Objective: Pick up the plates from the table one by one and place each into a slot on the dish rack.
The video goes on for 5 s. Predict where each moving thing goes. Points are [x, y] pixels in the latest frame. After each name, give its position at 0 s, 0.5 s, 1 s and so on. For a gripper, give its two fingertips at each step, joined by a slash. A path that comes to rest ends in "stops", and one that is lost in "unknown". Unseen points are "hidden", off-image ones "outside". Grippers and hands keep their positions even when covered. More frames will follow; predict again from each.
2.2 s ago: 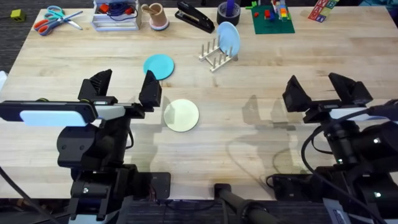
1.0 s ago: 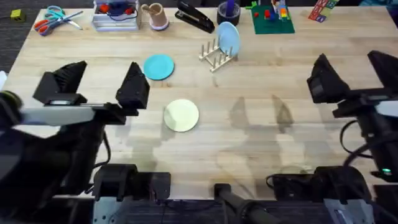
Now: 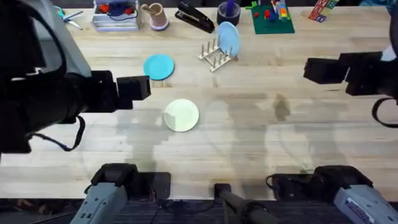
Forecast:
robot's left gripper: [97, 83]/[137, 82] [101, 83]/[136, 82] [138, 80]/[138, 80] [165, 99]/[165, 99] [171, 108]/[171, 108] [172, 114]/[172, 113] stops
robot's right gripper: [311, 65]/[352, 64] [311, 65]/[352, 64] [311, 66]/[351, 65] [311, 66]/[351, 65] [311, 66]/[351, 65] [311, 66]/[351, 65] [311, 66]/[351, 65] [311, 66]/[351, 65] [281, 70]/[307, 74] [251, 79]/[270, 86] [218, 91]/[236, 94]

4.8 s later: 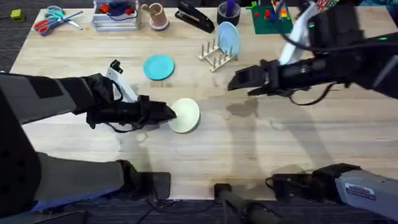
cream plate: [184, 115] [184, 115] [184, 115] [184, 115] [183, 115] [190, 111] [209, 89] [231, 63] [252, 38] [256, 24] [244, 5]
robot's left gripper: [173, 115]/[173, 115] [173, 115]/[173, 115] [173, 115]/[173, 115] [173, 115]/[173, 115] [173, 115]/[173, 115] [170, 116]/[170, 116] [152, 89]/[152, 89] [137, 71]/[137, 71] [152, 58]/[152, 58] [137, 48]/[172, 64] [137, 48]/[172, 64]
robot's right gripper: [231, 87]/[249, 92] [203, 96]/[221, 100] [186, 106]/[205, 109] [180, 109]/[198, 113] [188, 116]/[188, 116] [192, 115]/[192, 115] [225, 96]/[225, 96] [254, 63]/[254, 63] [265, 36]/[265, 36] [265, 31]/[265, 31] outside

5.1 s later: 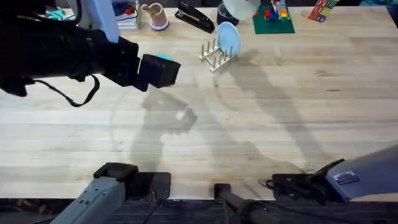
cream plate: [241, 1] [238, 4] [238, 4] [233, 10] [228, 21] [224, 31] [224, 36] [224, 39] [225, 42] stops
robot's right gripper: outside [246, 3]/[246, 3] [245, 2]/[245, 2] [238, 8]/[238, 8] [232, 22]/[232, 22] [230, 29]/[230, 29] [229, 35]/[229, 35] [229, 36]/[229, 36] [227, 37]/[230, 35] [228, 35]/[232, 32] [237, 15]/[246, 8]

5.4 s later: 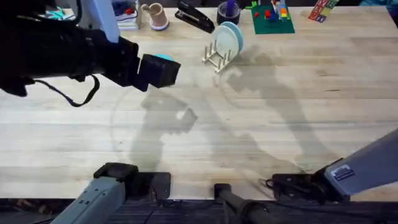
robot's left gripper: [137, 48]/[172, 64] [137, 48]/[172, 64] [136, 50]/[171, 64] [132, 52]/[148, 53] [132, 44]/[132, 44] [135, 45]/[135, 45] [140, 56]/[140, 56] [143, 61]/[143, 61] [146, 59]/[146, 59] [149, 58]/[149, 58] [152, 62]/[152, 62]
robot's right gripper: [243, 2]/outside [256, 39]/[289, 16] [256, 52]/[289, 36] stops

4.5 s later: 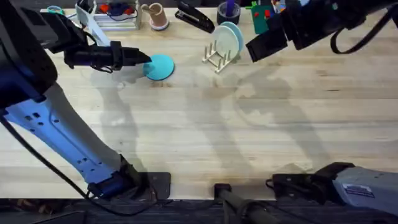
robot's right gripper: [256, 53]/[289, 36] [256, 53]/[289, 37] [256, 53]/[289, 37] [244, 46]/[278, 33] [200, 40]/[230, 38] [176, 47]/[205, 53] [166, 54]/[192, 63] [162, 57]/[186, 67] [157, 59]/[181, 68] [156, 54]/[179, 65] [151, 52]/[173, 63]

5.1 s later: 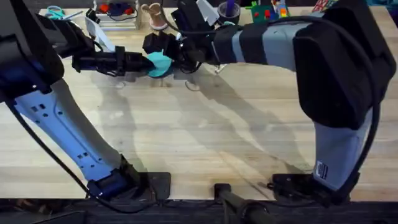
teal plate: [159, 63] [157, 63] [156, 62] [158, 58] [164, 46] [170, 34] [201, 22] [244, 20] [267, 19] [269, 16] [268, 12]
robot's left gripper: [152, 64]/[152, 64] [152, 64]/[152, 64] [151, 64]/[151, 64] [150, 64]/[150, 64] [146, 62]/[146, 62] [132, 36]/[132, 36] [148, 31]/[148, 31] [171, 31]/[171, 31] [187, 57]/[187, 57] [168, 52]/[203, 61] [168, 52]/[203, 61]
robot's right gripper: [150, 51]/[173, 63] [158, 57]/[169, 64] [162, 61]/[163, 62] [162, 61]/[162, 61] [162, 54]/[162, 54] [174, 35]/[174, 35] [207, 18]/[207, 18] [253, 17]/[253, 17] [275, 15]/[275, 14] [276, 14]/[276, 14] [275, 5]/[275, 5]

